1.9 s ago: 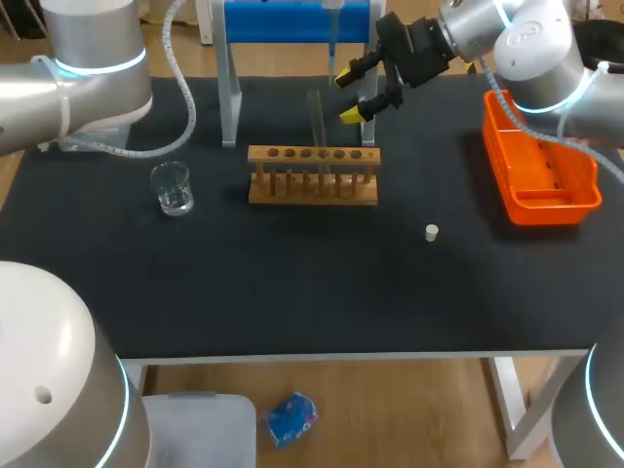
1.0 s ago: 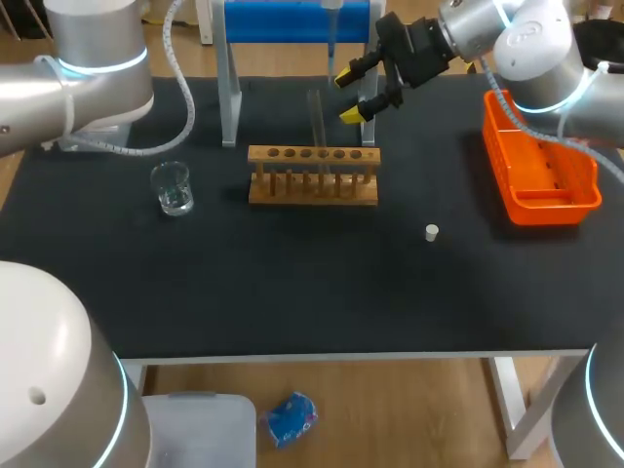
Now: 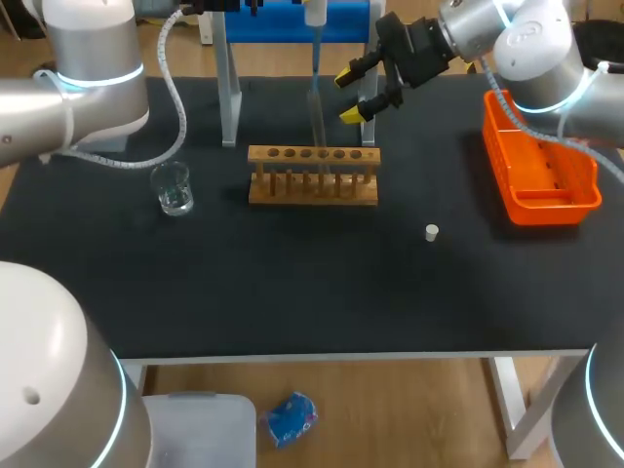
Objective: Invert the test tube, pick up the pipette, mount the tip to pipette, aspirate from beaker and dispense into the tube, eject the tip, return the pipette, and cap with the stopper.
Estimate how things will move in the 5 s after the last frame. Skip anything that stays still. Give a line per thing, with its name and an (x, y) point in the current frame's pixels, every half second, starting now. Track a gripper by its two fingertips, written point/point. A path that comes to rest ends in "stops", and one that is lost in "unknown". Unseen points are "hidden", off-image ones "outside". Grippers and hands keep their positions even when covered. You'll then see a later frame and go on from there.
white and blue pipette: (316, 17) (315, 15) (314, 15) (315, 19) (320, 20) (319, 21) (318, 26) (319, 29) (320, 32) stops
robot's left gripper: outside outside outside outside outside outside outside outside/(329, 0) outside/(329, 5) (327, 3)/(329, 11) (328, 6)/(329, 13)

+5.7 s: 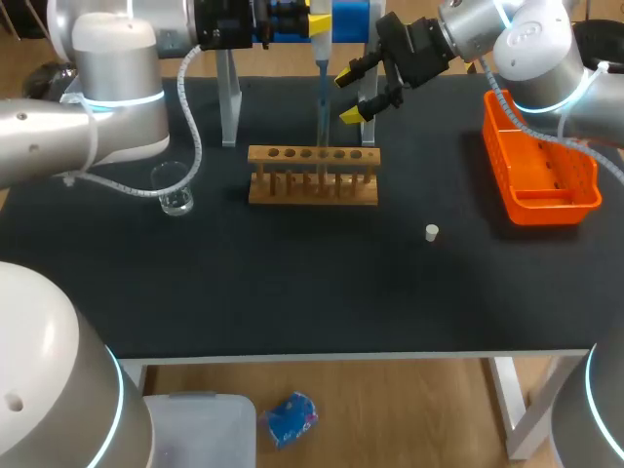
robot's right gripper: (339, 120)/(334, 88) (339, 120)/(334, 88) (357, 86)/(349, 52) (368, 32)/outside outside outside outside outside outside outside outside

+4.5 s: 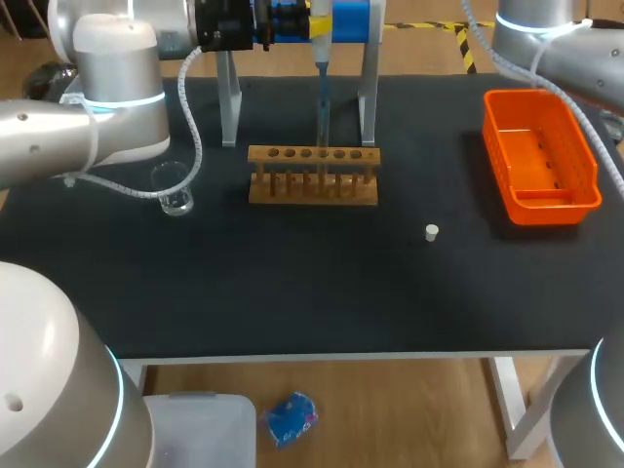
robot's right gripper: outside outside outside outside outside outside (398, 35)/outside (383, 93)/(373, 60) (367, 117)/(358, 86) (361, 126)/(355, 95) (360, 127)/(354, 96)

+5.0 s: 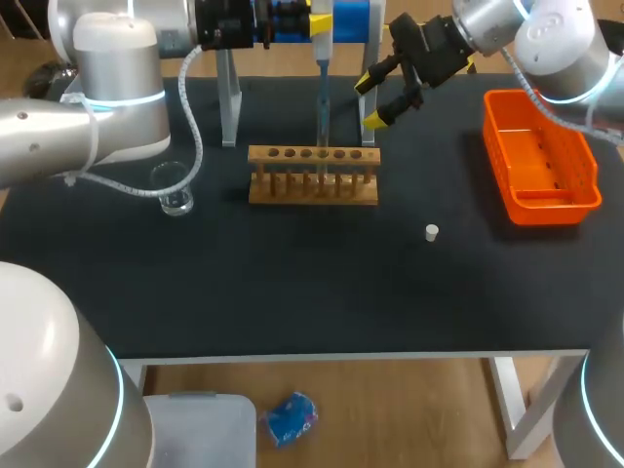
white and blue pipette: (322, 39) (324, 31) (326, 23) (327, 13) (334, 10) (343, 32) (344, 74) (343, 97) (342, 115) (342, 133) (346, 147)
robot's left gripper: (330, 9)/(332, 17) outside/(334, 5) outside outside outside outside (357, 41)/(360, 52) (355, 53)/(359, 64) (352, 74)/(356, 85) (350, 107)/(354, 118) (353, 121)/(357, 132)
robot's right gripper: (360, 127)/(354, 96) (360, 127)/(354, 96) (360, 127)/(354, 96) (360, 127)/(354, 96) (360, 127)/(354, 96) (369, 126)/(361, 92) (388, 160)/(376, 119) (397, 188)/(386, 140) (399, 187)/(386, 143) (384, 179)/(370, 138) (365, 179)/(351, 140)

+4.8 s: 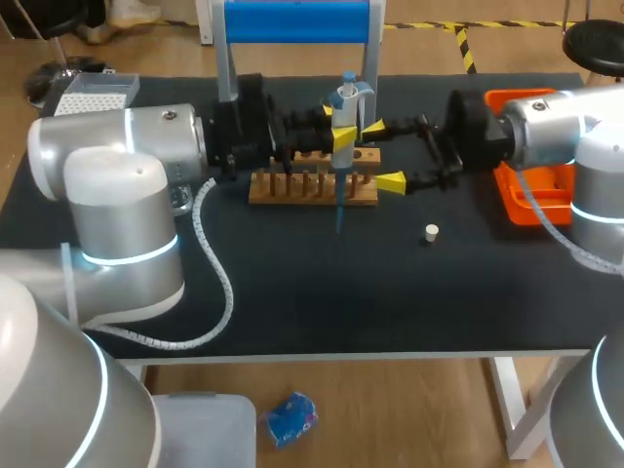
white and blue pipette: (344, 144) (348, 150) (349, 154) (351, 156) (358, 157) (388, 153) (419, 148) (476, 127) (549, 98) (585, 86) (587, 80)
robot's left gripper: (351, 118)/(356, 129) (355, 125)/(360, 136) (357, 128)/(362, 138) (358, 130)/(363, 141) (360, 132)/(364, 143) (343, 111)/(357, 140) (321, 107)/(342, 142) (321, 108)/(342, 142) (339, 73)/(363, 111) (384, 45)/(407, 84) (410, 26)/(434, 64)
robot's right gripper: (372, 181)/(358, 141) (351, 181)/(338, 141) (340, 175)/(331, 147) (336, 170)/(330, 154) (336, 168)/(332, 157) (344, 167)/(340, 156) (389, 165)/(385, 153) (458, 130)/(455, 118) (532, 105)/(529, 93) (577, 91)/(574, 80) (572, 73)/(570, 63)

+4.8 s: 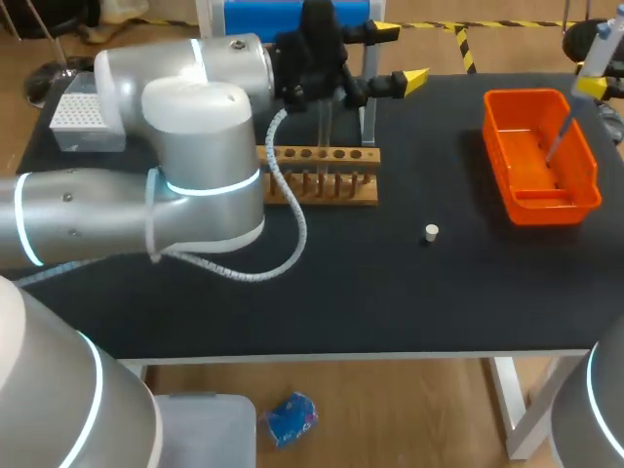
robot's left gripper: (402, 33)/(426, 71) (418, 20)/(442, 57) (420, 19)/(444, 56) (450, 1)/(475, 41) outside/(540, 22) outside/(569, 22) outside/(577, 14) (595, 2)/(595, 2) (594, 1)/(594, 1) outside (604, 1)/(604, 1)

